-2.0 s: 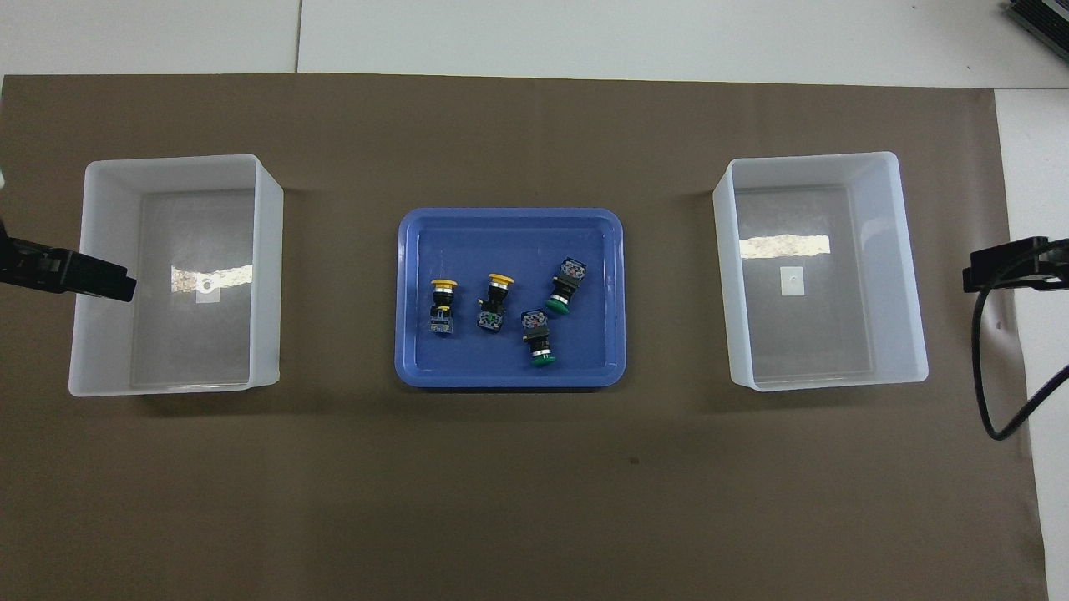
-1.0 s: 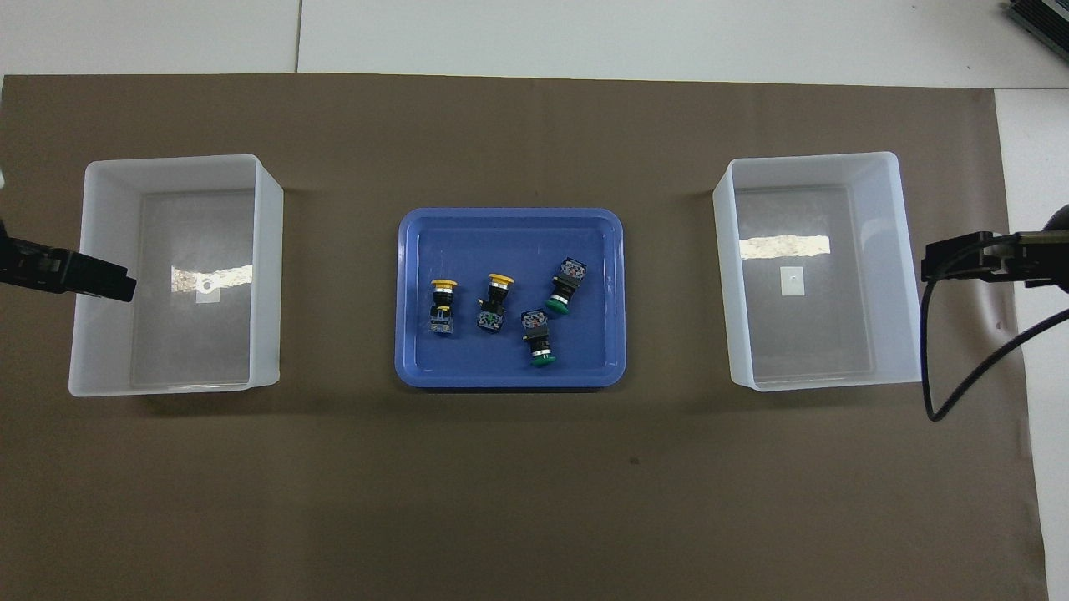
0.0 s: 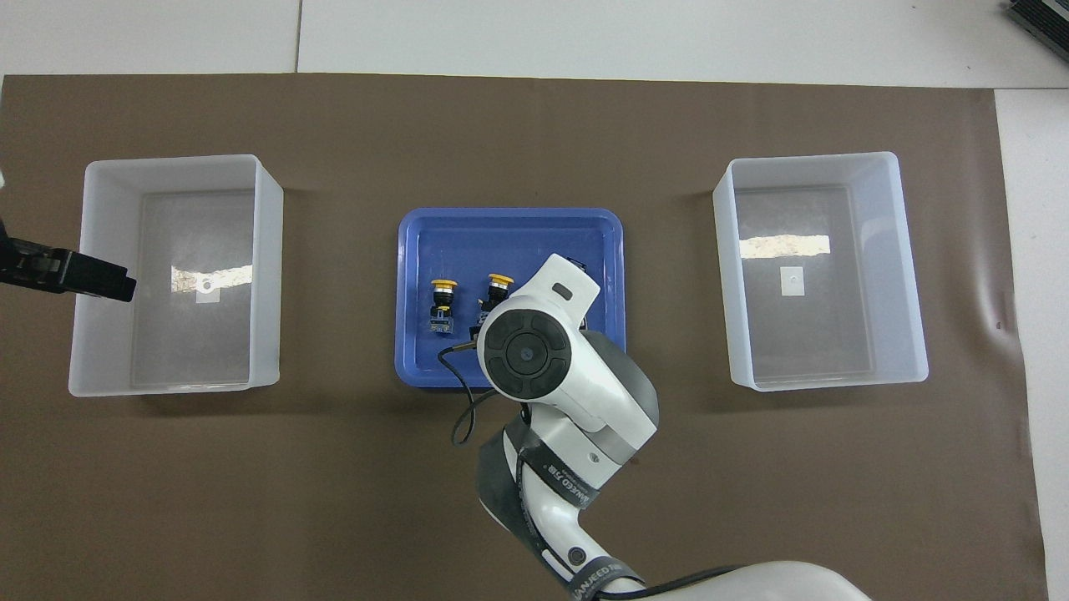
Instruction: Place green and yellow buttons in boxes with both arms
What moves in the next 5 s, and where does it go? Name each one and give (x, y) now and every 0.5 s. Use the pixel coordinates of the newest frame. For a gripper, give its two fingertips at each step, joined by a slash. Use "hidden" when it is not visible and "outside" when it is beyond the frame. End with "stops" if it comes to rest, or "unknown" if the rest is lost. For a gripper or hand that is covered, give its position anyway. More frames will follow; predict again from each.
green button: hidden hidden hidden hidden (683, 262) (830, 251) (827, 258) (801, 275) hidden (798, 277) (798, 277)
robot's left gripper: (123, 288)/(33, 275) (123, 288)/(33, 275) (123, 288)/(33, 275) (123, 288)/(33, 275) (123, 288)/(33, 275) (140, 291)/(50, 275) (251, 246)/(167, 228) (400, 250)/(333, 243) (459, 287)/(399, 282) (464, 309)/(415, 307) (457, 304)/(436, 306)
robot's right gripper: (559, 319)/(505, 328) (566, 334)/(522, 344) (557, 340)/(537, 344) (608, 307)/(584, 309) (790, 253)/(766, 256) (842, 269)/(820, 273) (841, 272)/(805, 279) (839, 226)/(770, 234) (692, 249)/(627, 252) (623, 267)/(564, 270) (606, 285)/(550, 284)

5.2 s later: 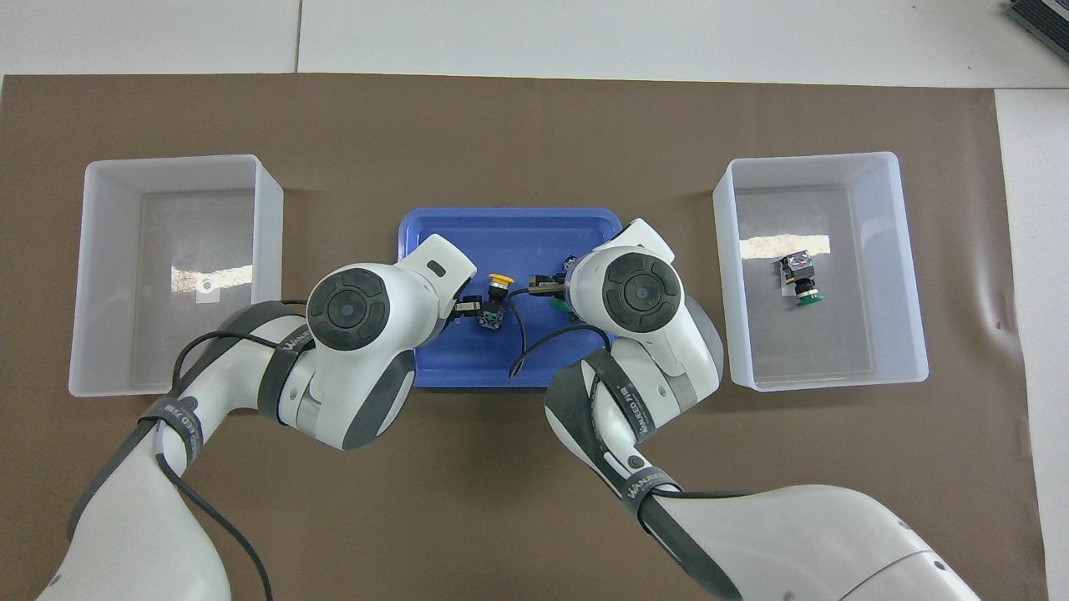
yellow button: hidden (244, 202) (159, 208) (180, 221) (222, 215) (222, 214) (222, 214) hidden (222, 214) (222, 214) hidden
yellow button: (494, 302) (494, 302) (494, 302) (494, 302) (494, 302) (494, 302) (494, 302) (494, 302) (494, 302) hidden (329, 192)
green button: (568, 284) (568, 284) hidden (697, 246) (836, 248) (841, 257) (848, 264) stops
robot's left gripper: (435, 279)/(414, 283) (268, 212)/(245, 217) (160, 223)/(136, 223) (205, 236)/(184, 235) (223, 212)/(184, 210) (205, 204)/(136, 199) (344, 219)/(278, 216) (486, 298)/(426, 292) (515, 314)/(474, 311) (492, 280)/(467, 280) (379, 210)/(352, 216)
robot's right gripper: (601, 291)/(548, 290) (586, 290)/(555, 289) (613, 268)/(592, 266) (796, 248)/(772, 251) (853, 258)/(831, 263) (868, 247)/(816, 259) (867, 244)/(793, 243) (1009, 257)/(916, 244) outside/(980, 263) outside/(984, 263) (1067, 279)/(969, 265)

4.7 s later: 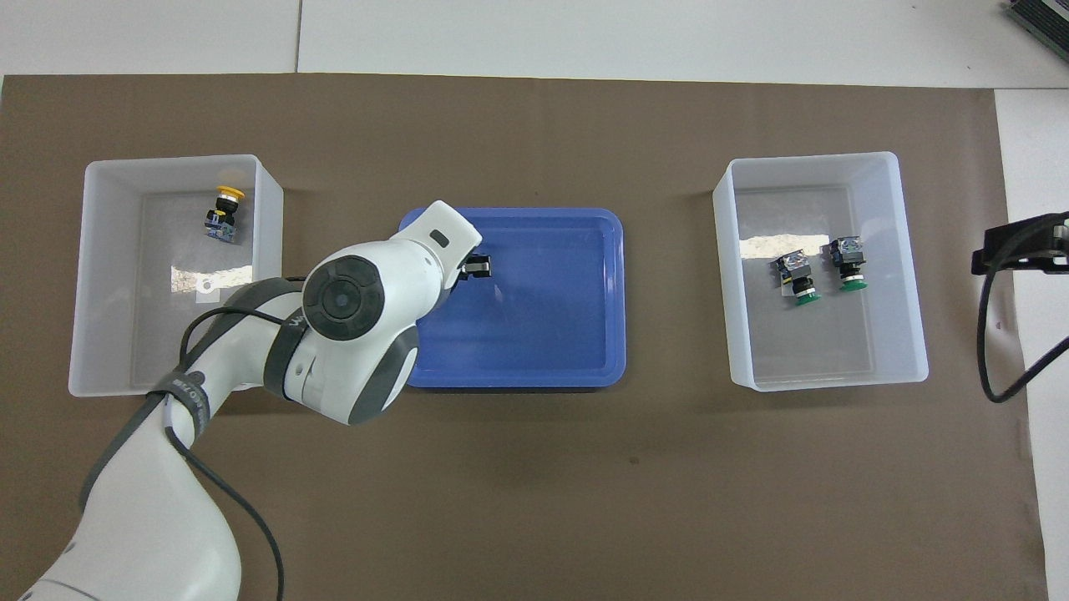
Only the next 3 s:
yellow button: hidden (329, 192) (248, 183) (162, 206) (185, 217) stops
robot's left gripper: (464, 253)/(438, 255) (340, 200)/(312, 206) (201, 195)/(172, 197) (165, 219)/(136, 219) (199, 221)/(153, 220) (179, 213)/(111, 210) (178, 250)/(100, 245)
robot's right gripper: outside/(980, 263) (1067, 280)/(968, 266) (1063, 283)/(963, 269) (1060, 284)/(961, 271) (1055, 277)/(956, 269) outside/(970, 269) outside/(980, 269)

